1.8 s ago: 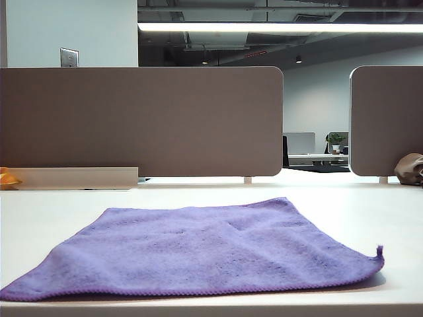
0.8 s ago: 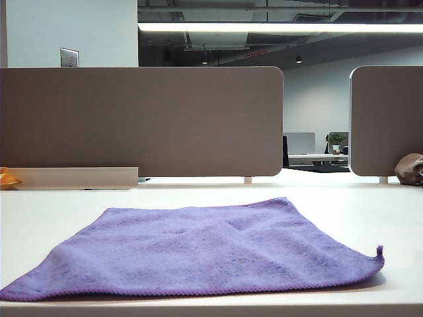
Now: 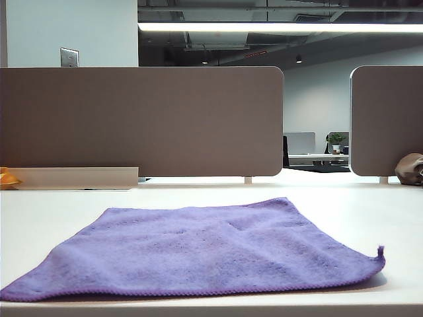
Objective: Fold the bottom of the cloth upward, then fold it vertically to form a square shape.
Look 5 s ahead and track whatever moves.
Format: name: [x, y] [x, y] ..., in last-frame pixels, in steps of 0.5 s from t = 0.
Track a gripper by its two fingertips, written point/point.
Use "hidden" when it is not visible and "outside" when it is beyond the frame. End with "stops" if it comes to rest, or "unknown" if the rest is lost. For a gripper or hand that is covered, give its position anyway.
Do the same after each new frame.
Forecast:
purple cloth: [197, 250] [197, 250] [197, 250] [197, 250] [197, 250] [197, 250] [197, 250] [198, 251] [200, 260] [216, 271] [226, 269]
robot's left gripper: outside [5, 195]/[12, 186] [26, 250]/[41, 234] [5, 279]/[23, 262] outside/[21, 265] [14, 311]/[46, 277] [24, 305]/[32, 297] [30, 300]/[31, 299] [13, 312]/[14, 312] outside outside
robot's right gripper: outside outside [387, 215]/[414, 248] [378, 235]/[406, 263] [370, 253]/[381, 265] [370, 253]/[373, 257] [368, 250]/[372, 254] [367, 250]/[369, 253] [392, 260]/[395, 264] outside outside

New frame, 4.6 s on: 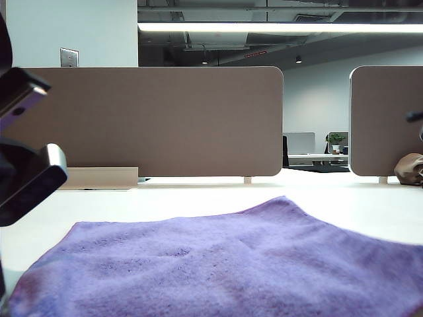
purple cloth: [219, 272] [227, 269] [189, 233] [185, 227] [185, 218] [187, 224] [185, 214] [176, 219] [176, 228] [185, 232] [185, 232]
robot's left gripper: outside [53, 305]/[54, 304] [67, 179]/[67, 178] [64, 168]/[65, 167] [93, 162]/[93, 161] [102, 176]/[103, 175] [96, 173]/[96, 172] [87, 171]/[88, 171] [89, 186]/[94, 176] [94, 178]/[112, 136] [110, 147]/[111, 144]
robot's right gripper: outside outside [373, 163]/[375, 166] [329, 173]/[331, 176] [292, 163]/[294, 165] [297, 180]/[299, 182] [303, 170]/[304, 172] [303, 177]/[304, 179] [296, 177]/[301, 185] [283, 156]/[296, 178] [314, 179]/[334, 199]

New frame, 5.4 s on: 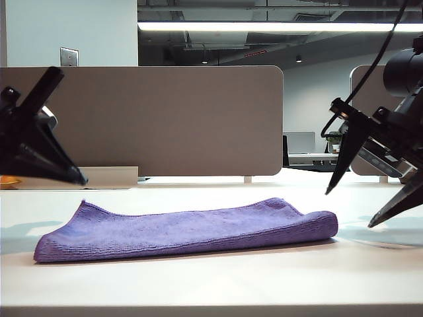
purple cloth: [185, 232] [185, 232] [180, 232] [175, 231] [164, 230] [146, 226] [128, 222] [117, 224] [114, 228] [113, 223] [111, 224]
robot's left gripper: [93, 186]/[93, 185] [96, 188]/[96, 188] [95, 194]/[95, 194] [95, 194]/[95, 194] [100, 143]/[100, 143] [85, 135]/[85, 135] [9, 109]/[9, 108] [6, 105]/[7, 105] stops
robot's right gripper: [327, 194]/[371, 226] [304, 199]/[349, 234] [295, 206]/[320, 227] [300, 210]/[303, 212] [267, 184]/[270, 186] [207, 177]/[210, 179] [146, 161]/[149, 163] [86, 174]/[89, 177] [77, 194]/[80, 197] [78, 179]/[81, 182] [74, 191]/[77, 194]

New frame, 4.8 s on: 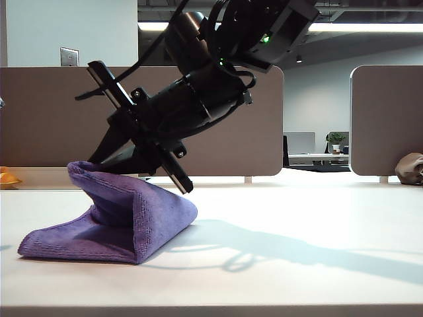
purple cloth: [112, 221] [109, 227] [106, 230] [106, 230] [106, 230] [106, 230] [106, 236] [105, 234] [106, 231] [106, 234] [106, 235]
robot's left gripper: [5, 107]/[5, 106] [5, 107]/[5, 106] [5, 107]/[5, 106] [10, 94]/[10, 94] [10, 94]/[10, 94] [4, 104]/[4, 103] [1, 107]/[2, 106] [0, 108]/[1, 107] outside outside [1, 120]/[2, 119]
robot's right gripper: [78, 173]/[81, 176] [60, 197]/[85, 224] [45, 184]/[75, 219] [94, 171]/[97, 173] [152, 187]/[156, 189] [154, 191]/[158, 193] [138, 239]/[143, 240] [117, 245]/[121, 246] [114, 214]/[136, 219] [122, 196]/[149, 204] [152, 182]/[186, 189]

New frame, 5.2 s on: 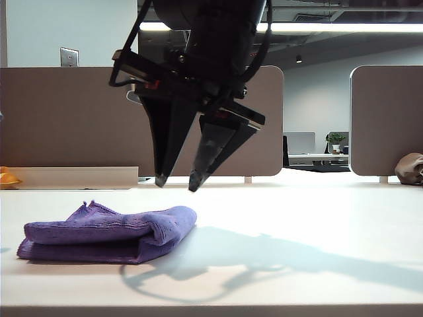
robot's left gripper: [4, 121]/[5, 121] [18, 101]/[19, 100] outside outside outside outside outside outside outside outside outside
robot's right gripper: [158, 185]/[191, 190] [190, 96]/[193, 97] outside outside outside outside [340, 55]/[342, 56] [338, 108]/[340, 109] [347, 152]/[348, 152] [385, 188]/[387, 188] [396, 204]/[398, 204]

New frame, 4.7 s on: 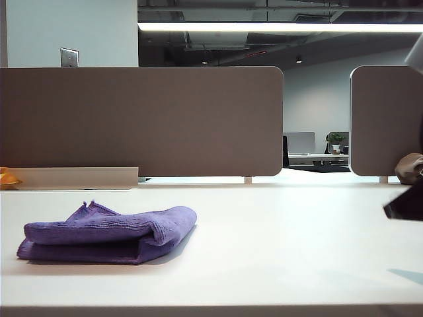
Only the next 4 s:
robot's right gripper: [392, 201]/[394, 201] [395, 205]/[397, 205] [409, 222]/[412, 222] [406, 159]/[408, 159] outside outside stops

